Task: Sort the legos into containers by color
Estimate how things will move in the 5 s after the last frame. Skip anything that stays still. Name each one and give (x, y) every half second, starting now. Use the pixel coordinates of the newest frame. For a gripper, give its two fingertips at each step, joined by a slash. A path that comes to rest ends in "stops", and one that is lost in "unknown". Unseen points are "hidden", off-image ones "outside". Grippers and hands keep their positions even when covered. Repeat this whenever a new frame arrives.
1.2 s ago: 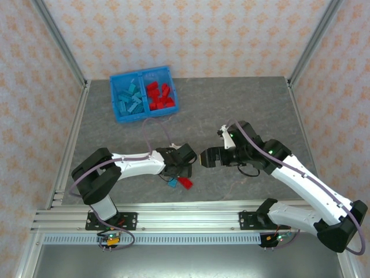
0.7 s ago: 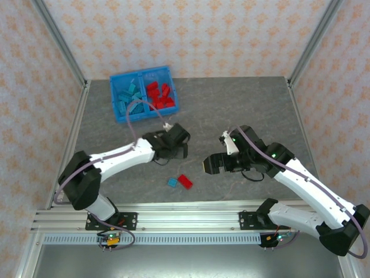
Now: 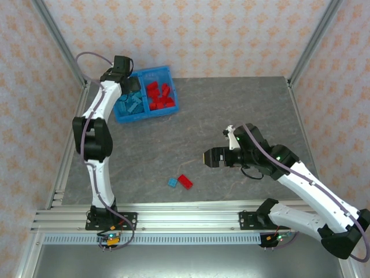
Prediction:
small square blue lego brick: (172, 182) (172, 182) (172, 182) (172, 182) hidden hidden hidden hidden (119, 92) hidden (119, 92)
robot's left gripper: (123, 90)/(135, 86) (123, 102)/(137, 96) (130, 103)/(145, 97) (158, 174)/(173, 179) (165, 182)/(179, 190) (168, 182)/(173, 185) (149, 139)/(155, 140) (124, 96)/(131, 95) (121, 87)/(133, 85) (154, 108)/(168, 114) (149, 161)/(157, 183)
robot's right gripper: (206, 158)/(224, 156) (206, 156)/(224, 154) (203, 154)/(222, 153) (201, 152)/(219, 151) (202, 151)/(221, 150) (202, 151)/(221, 150) (201, 163)/(220, 161) (208, 157)/(225, 156) (210, 158)/(228, 157) (191, 167)/(209, 164) (180, 185)/(196, 178)

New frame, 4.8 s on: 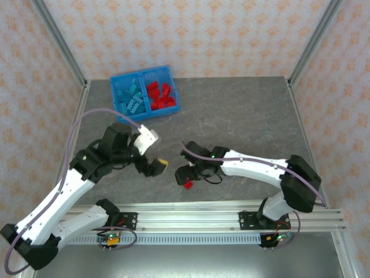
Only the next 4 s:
red lego brick: (185, 182) hidden hidden (182, 108) hidden hidden (155, 99) stops
robot's left gripper: (153, 144)/(166, 162) (147, 173)/(150, 196) (149, 170)/(151, 195) (144, 140)/(160, 158) (119, 139)/(142, 145) (115, 143)/(139, 143) (101, 142)/(124, 137) (109, 138)/(130, 136) (112, 133)/(132, 132)
robot's right gripper: (181, 179)/(198, 173) (182, 186)/(194, 180) (184, 174)/(189, 173) (179, 114)/(185, 115) (156, 91)/(162, 91) (153, 95)/(164, 95) (200, 97)/(220, 95) (259, 135)/(281, 141) (254, 132)/(273, 138)

